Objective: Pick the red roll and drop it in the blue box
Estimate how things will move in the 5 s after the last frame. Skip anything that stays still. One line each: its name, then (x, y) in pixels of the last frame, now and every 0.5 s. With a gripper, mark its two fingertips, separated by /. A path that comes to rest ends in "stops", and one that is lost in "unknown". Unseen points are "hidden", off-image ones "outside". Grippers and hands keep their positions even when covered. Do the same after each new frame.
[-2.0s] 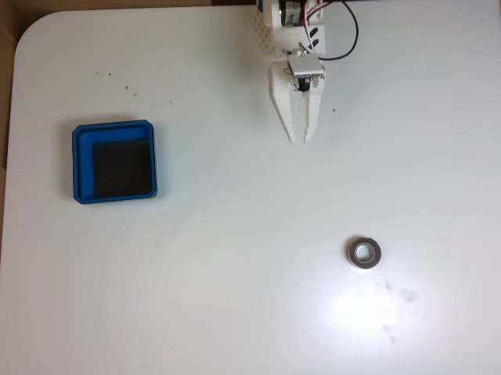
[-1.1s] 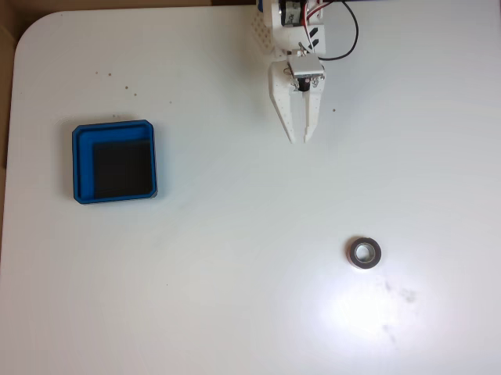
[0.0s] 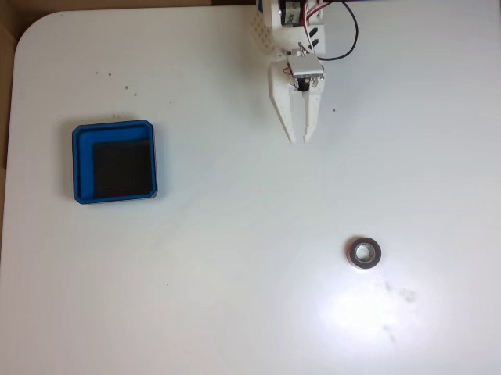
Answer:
gripper: (300, 142)/(301, 142) (352, 131)/(354, 131) (346, 135)/(347, 134) (345, 165)/(347, 165) (365, 218)/(366, 218) (364, 244)/(366, 244) (359, 256)/(373, 259) (360, 257)/(391, 262) (370, 250)/(400, 254) (367, 248)/(396, 253) (376, 258)/(406, 262)

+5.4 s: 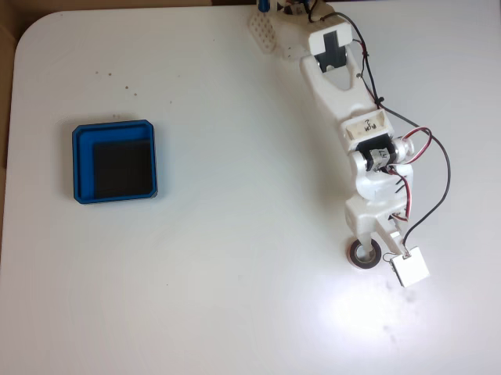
red tape roll: (364, 253) (364, 253) (363, 253) (360, 250) (356, 247) (355, 245) (350, 243) (330, 222) (283, 204) (211, 189) (160, 167)
gripper: (376, 254)/(407, 259) (372, 257)/(402, 262) (369, 255)/(398, 260) (368, 254)/(397, 260) (365, 252)/(393, 257) (363, 248)/(389, 254) (361, 244)/(362, 244) (360, 237)/(362, 238) (294, 218)/(295, 218) (215, 206)/(216, 207) (159, 178)/(159, 179)

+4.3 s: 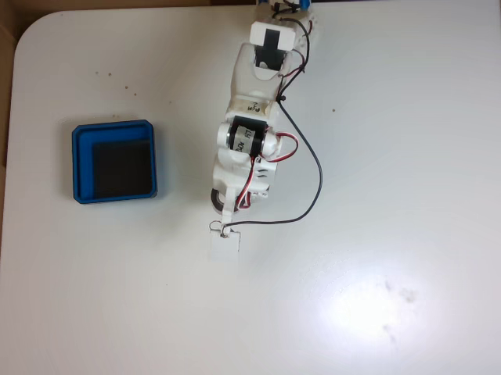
red tape roll: (230, 197) (183, 177) (117, 150) (93, 156) (96, 159) (104, 161) (112, 165) (120, 168) stops
gripper: (236, 212)/(237, 213) (185, 193)/(185, 194) (115, 159)/(115, 160) (91, 171)/(92, 172) (97, 170)/(97, 171) (101, 167)/(101, 168) (102, 167)/(102, 168) (101, 168)/(102, 182) (102, 164)/(102, 179) (114, 140)/(114, 155) (124, 123)/(125, 137)

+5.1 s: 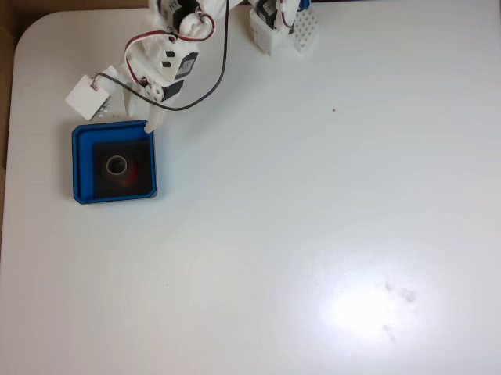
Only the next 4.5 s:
gripper: (124, 124)/(126, 137) (146, 116)/(150, 126) (178, 109)/(185, 116) (219, 131)/(231, 135) (286, 146)/(302, 145) (304, 145)/(320, 143) (290, 146)/(305, 145) (290, 145)/(293, 144) stops

